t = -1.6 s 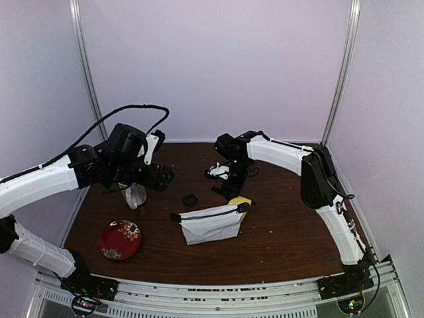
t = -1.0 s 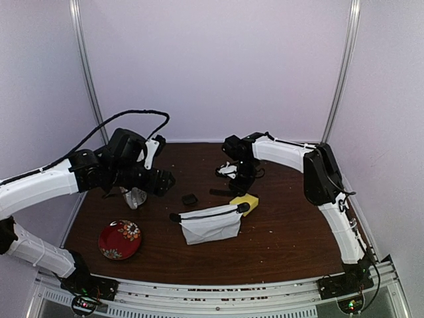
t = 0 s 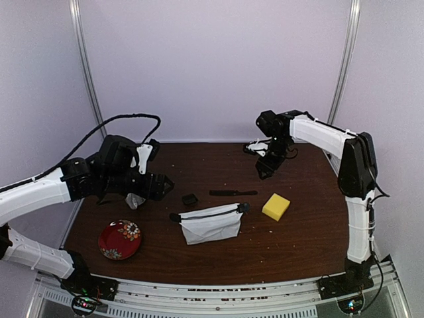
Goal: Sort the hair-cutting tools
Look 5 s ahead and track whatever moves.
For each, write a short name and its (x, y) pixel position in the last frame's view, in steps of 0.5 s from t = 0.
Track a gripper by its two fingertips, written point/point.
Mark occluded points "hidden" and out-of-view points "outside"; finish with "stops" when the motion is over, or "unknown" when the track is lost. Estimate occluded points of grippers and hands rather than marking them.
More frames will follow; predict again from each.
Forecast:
long black comb: (233, 193) (233, 193) (233, 194) (233, 195) (234, 195) (236, 197) (245, 207) (258, 227) (265, 243) (265, 256) (246, 260)
robot's left gripper: (153, 179)/(173, 186) (154, 180)/(173, 186) (148, 186)/(167, 191) (146, 187)/(165, 191) (143, 188)/(166, 191) (144, 189)/(167, 192) (146, 191)/(169, 194) (145, 189)/(168, 193) (136, 176)/(160, 182) (134, 176)/(158, 183) (127, 172)/(150, 181)
robot's right gripper: (261, 179)/(268, 170) (245, 197)/(251, 190) (250, 201)/(253, 197) (257, 210)/(260, 206) (250, 200)/(253, 194) (250, 204)/(252, 200) (259, 218)/(261, 214) (275, 237)/(275, 233) (282, 251)/(282, 247) (288, 263)/(287, 259) (260, 268)/(259, 263)

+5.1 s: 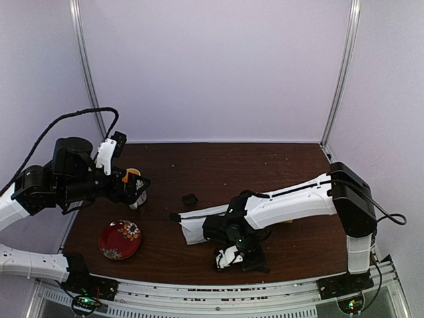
long black comb: (242, 261) (234, 259) (226, 258) (220, 259) (219, 259) (219, 259) (219, 260) hidden hidden hidden hidden
robot's left gripper: (126, 172)/(150, 182) (132, 179)/(155, 195) (121, 169)/(146, 181) (125, 172)/(148, 184) (144, 191)/(165, 211) (148, 198)/(170, 224) (164, 215)/(178, 242) (198, 250)/(199, 274) (215, 257)/(215, 274) (217, 258)/(217, 270) (215, 257)/(215, 264)
robot's right gripper: (254, 269)/(253, 263) (243, 261)/(240, 248) (237, 266)/(235, 255) (231, 263)/(230, 258) (241, 261)/(239, 249) (247, 265)/(245, 255) (245, 263)/(244, 259) (244, 265)/(243, 262) stops

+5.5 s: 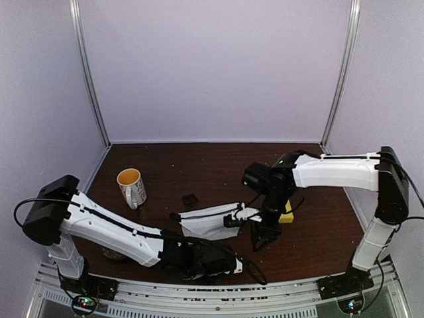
long black comb: hidden hidden (237, 176) (233, 175) (233, 178) (234, 183) (233, 193) (221, 206) (215, 212) (212, 219) (216, 228)
white zippered pouch: (210, 223) (210, 223) (210, 223) (210, 223) (210, 223) (210, 223) (210, 223) (210, 223) (209, 224) (209, 228) (212, 236)
robot's left gripper: (217, 261)/(217, 262) (234, 218)/(235, 219) (229, 185)/(230, 186) (224, 179)/(225, 180) (224, 189)/(224, 189) (228, 192)/(228, 193) (227, 202)/(227, 203) (213, 214)/(214, 215) (203, 221)/(203, 222) (205, 230)/(205, 231) (203, 234)/(204, 235)
robot's right gripper: (254, 250)/(253, 243) (274, 191)/(277, 184) (274, 151)/(287, 139) (257, 194)/(261, 192) (247, 207)/(250, 207) (246, 207)/(246, 207) (246, 207)/(246, 207) (246, 206)/(246, 206) (246, 206)/(246, 206) (249, 207)/(249, 207) (253, 214)/(253, 214)

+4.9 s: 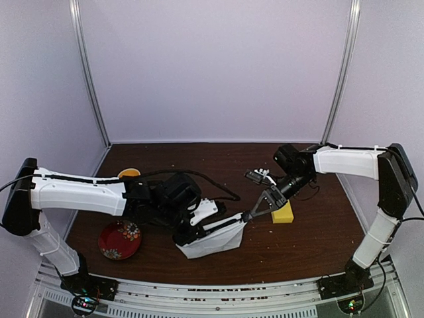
white zippered pouch: (211, 237) (214, 235) (215, 235) (215, 235) (216, 235) (216, 234) (217, 231) (218, 228) (218, 232) stops
robot's left gripper: (203, 234)/(204, 235) (204, 234)/(205, 236) (192, 218)/(199, 229) (161, 231)/(174, 233) (170, 231)/(180, 229) (172, 230)/(180, 228) (180, 229)/(181, 229) (179, 225)/(180, 225) (168, 207)/(180, 207) (174, 189)/(188, 193) (196, 196)/(205, 198)
robot's right gripper: (252, 215)/(253, 215) (253, 214)/(253, 214) (253, 214)/(253, 214) (255, 215)/(255, 215) (255, 215)/(255, 215) (254, 213)/(254, 213) (255, 211)/(255, 211) (258, 211)/(258, 211) (260, 201)/(263, 197) (285, 208)/(292, 194) (284, 209)/(291, 194)

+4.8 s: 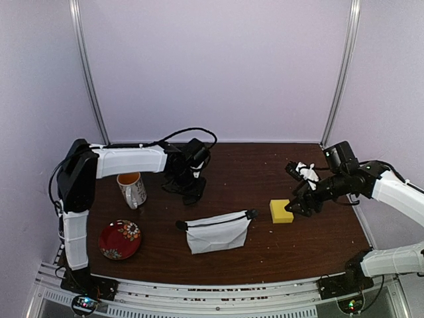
small black clipper guard: (189, 199) (189, 199) (192, 203) (194, 197) (213, 182) (234, 192) (240, 197) (240, 200) (233, 208) (223, 216) (223, 216)
robot's left gripper: (190, 194)/(201, 197) (194, 196)/(202, 198) (194, 201)/(201, 203) (200, 200)/(201, 200) (221, 175)/(221, 175) (239, 193)/(239, 193) (245, 191)/(245, 191) (239, 185)/(239, 187) (165, 211)/(174, 210) (175, 226)/(183, 224) (175, 215)/(183, 212)
robot's right gripper: (286, 208)/(293, 194) (282, 212)/(288, 198) (281, 214)/(286, 200) (280, 215)/(286, 202) (283, 189)/(283, 173) (271, 189)/(262, 170) (256, 195)/(250, 185) (254, 195)/(253, 193) (237, 207)/(236, 205) (230, 212)/(229, 211) (229, 214)/(229, 212)

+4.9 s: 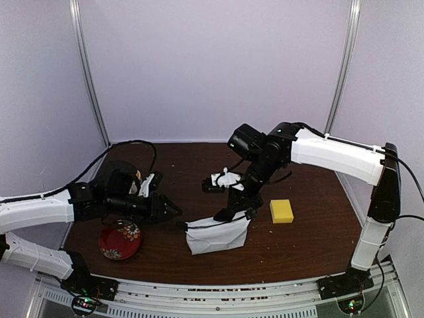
small black clipper guard: (223, 216) (223, 219) (222, 222) (220, 227) (221, 225) (218, 225) (213, 226) stops
robot's left gripper: (173, 216)/(182, 213) (176, 223)/(185, 220) (185, 222)/(186, 222) (181, 220)/(181, 219) (182, 220)/(182, 219) (181, 220)/(181, 220) (178, 219)/(179, 219) (178, 218)/(178, 218) (182, 207)/(189, 207) (181, 205)/(190, 207) (208, 219)/(214, 222)
robot's right gripper: (229, 213)/(229, 212) (229, 214)/(229, 213) (227, 217)/(226, 216) (225, 226)/(224, 225) (224, 219)/(224, 218) (218, 226)/(218, 224) (216, 229)/(217, 221) (245, 211)/(247, 201) (285, 201)/(292, 193) (288, 212)/(294, 206) (270, 210)/(272, 207)

